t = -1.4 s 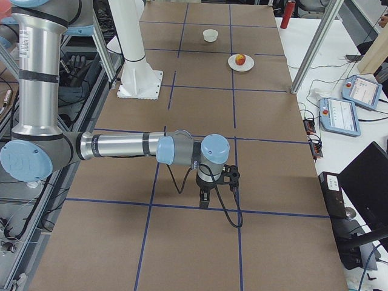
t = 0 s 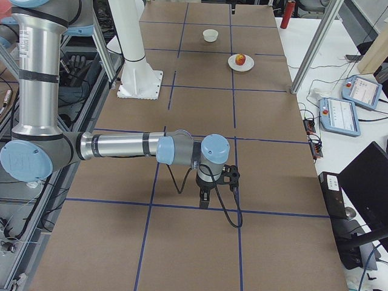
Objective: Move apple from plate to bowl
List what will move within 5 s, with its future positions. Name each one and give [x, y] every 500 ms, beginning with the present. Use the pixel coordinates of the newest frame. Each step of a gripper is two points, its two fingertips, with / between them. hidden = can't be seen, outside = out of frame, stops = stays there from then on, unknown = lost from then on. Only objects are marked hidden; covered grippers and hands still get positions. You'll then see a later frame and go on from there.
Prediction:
red and yellow apple: [240, 59] [240, 59] [240, 59] [240, 59] [240, 59] [240, 59] [240, 55] [236, 39] [219, 27] [210, 24] [210, 29]
right gripper: [233, 15]/[233, 12] [238, 30]/[236, 26] [243, 44]/[240, 41] [245, 58]/[241, 54] [243, 62]/[239, 58] [242, 63]/[239, 59] [242, 60]/[239, 55] [236, 44]/[235, 39] [219, 31]/[219, 27] [210, 28]/[210, 24] [210, 32]/[210, 28]

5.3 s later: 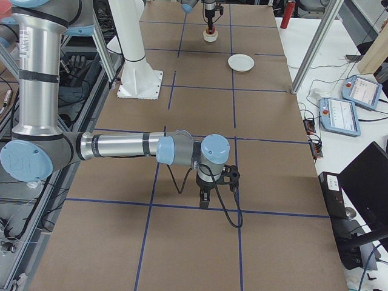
right gripper: [210, 35]/[210, 31] [210, 35]/[210, 31] [211, 34]/[211, 30] [216, 27]/[215, 23] [219, 21]/[218, 17] outside outside outside outside outside outside

